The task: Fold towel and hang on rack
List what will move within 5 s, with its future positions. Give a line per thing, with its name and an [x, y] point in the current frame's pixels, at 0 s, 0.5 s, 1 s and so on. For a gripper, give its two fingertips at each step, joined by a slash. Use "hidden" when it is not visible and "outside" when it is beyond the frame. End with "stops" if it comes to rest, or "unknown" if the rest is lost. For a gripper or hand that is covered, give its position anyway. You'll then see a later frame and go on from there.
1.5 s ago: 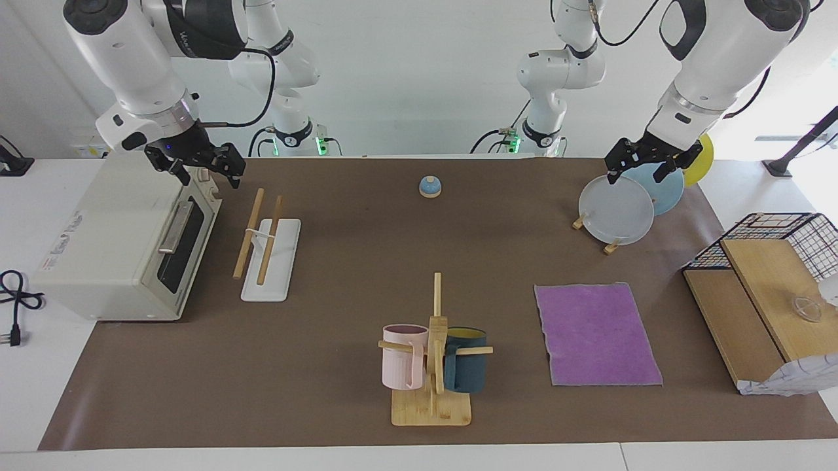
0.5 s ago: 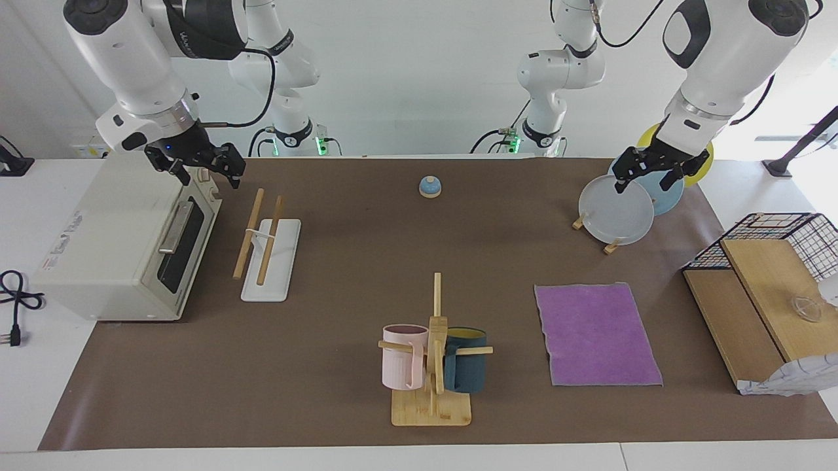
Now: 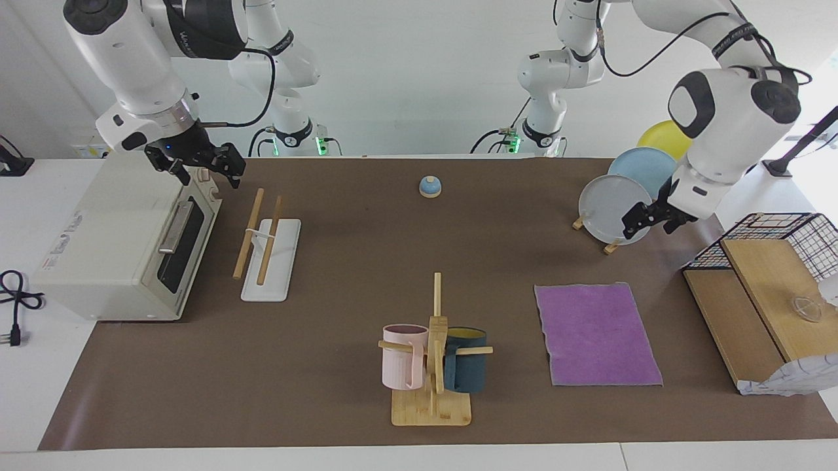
purple and grey towel: [597, 334] [597, 334] [597, 334] [597, 334] [597, 334] [597, 334] [597, 334] [594, 334] [586, 336] [569, 332] [567, 331]
robot's left gripper: [629, 236]/[667, 230] [630, 296]/[662, 288] [617, 297]/[643, 291] [616, 296]/[639, 291] [622, 297]/[637, 294] [628, 296]/[628, 296] [627, 296]/[627, 296] [623, 294]/[623, 294] [587, 293]/[588, 293] [546, 289]/[547, 289] [542, 284]/[562, 286]

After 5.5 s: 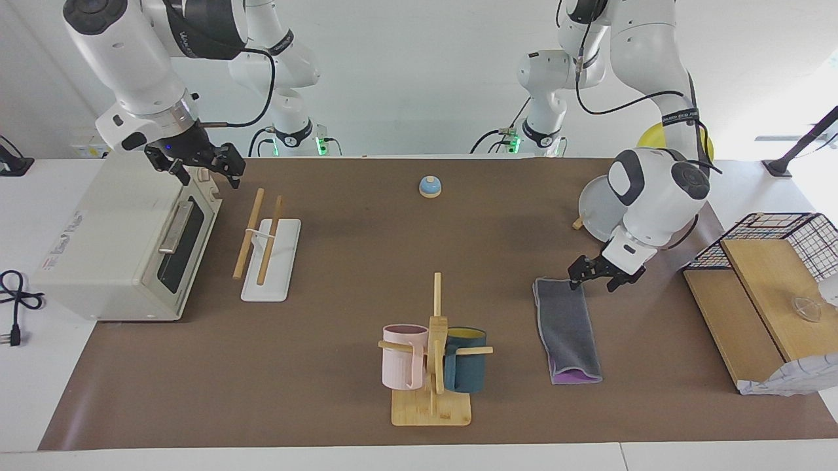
purple and grey towel: [567, 331] [567, 331] [567, 331] [567, 331] [566, 331] [570, 313] [510, 258] [470, 224] [413, 210] [434, 220] [421, 212]
robot's left gripper: [575, 289]/[609, 290] [565, 299]/[597, 301] [561, 300]/[590, 302] [562, 301]/[583, 303] [573, 303]/[573, 303] [571, 288]/[572, 288] [516, 242]/[516, 241] [471, 209]/[471, 209] [424, 198]/[424, 198] [432, 199]/[432, 199] [433, 200]/[433, 199]
robot's right gripper: [188, 182]/[234, 185] [188, 182]/[234, 185] [188, 182]/[234, 185] [188, 182]/[234, 185] [190, 182]/[236, 185] [195, 181]/[241, 184] [216, 184]/[261, 182] [270, 180]/[302, 183] [379, 176]/[397, 191] [395, 192]/[406, 210] [408, 196]/[419, 215]

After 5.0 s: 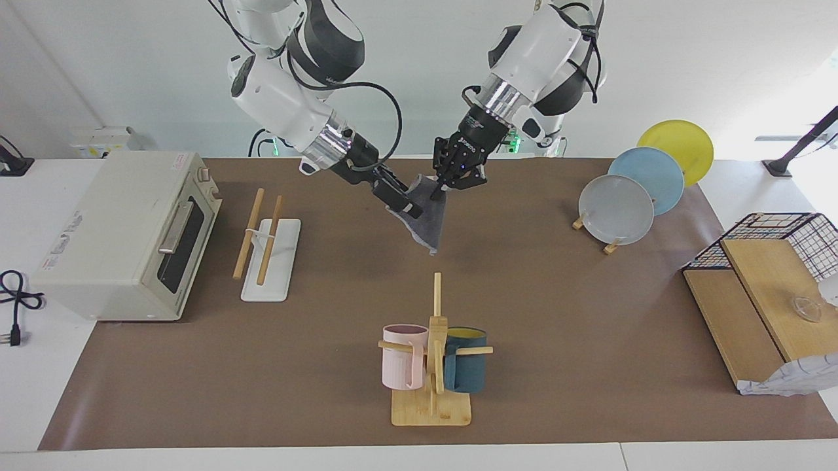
purple and grey towel: [420, 212] [428, 217] [427, 218] [426, 222] [399, 231] [350, 239] [316, 240] [292, 242] [275, 240] [266, 238] [262, 238]
robot's left gripper: [433, 200]/[433, 199] [433, 200]/[433, 199] [434, 200]/[433, 199] [439, 205]/[429, 194] [469, 218]/[441, 191] [519, 232]/[502, 205] [560, 231]/[563, 211] [592, 209]/[624, 197] [608, 188]/[652, 184] [600, 189]/[642, 188] [600, 189]/[642, 189]
robot's right gripper: [408, 195]/[419, 214] [418, 206]/[426, 222] [434, 215]/[435, 217] [434, 216]/[435, 217] [412, 217]/[413, 217] [344, 225]/[345, 225] [313, 225]/[314, 224] [280, 229]/[282, 229] [254, 229]/[256, 229] [241, 228]/[243, 228] [237, 228]/[239, 227]

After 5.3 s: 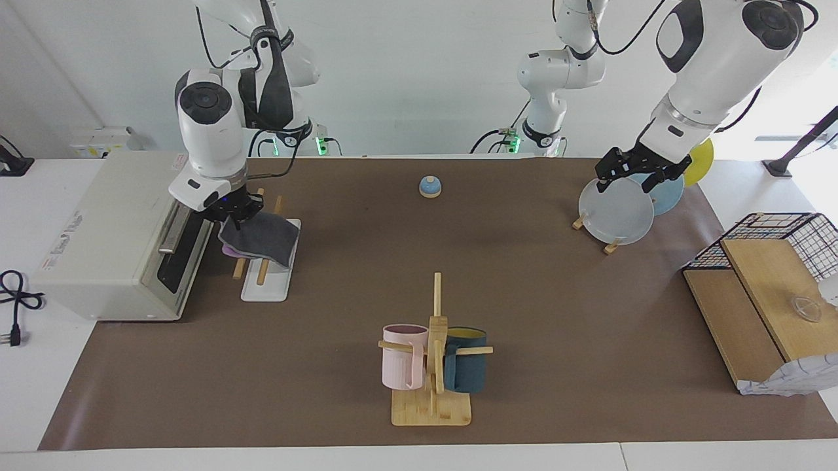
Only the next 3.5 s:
robot's right gripper: [230, 227]/[236, 227] [211, 225]/[250, 222] [200, 202]/[247, 199] [193, 192]/[241, 190] [189, 192]/[237, 190] [187, 192]/[235, 191] stops

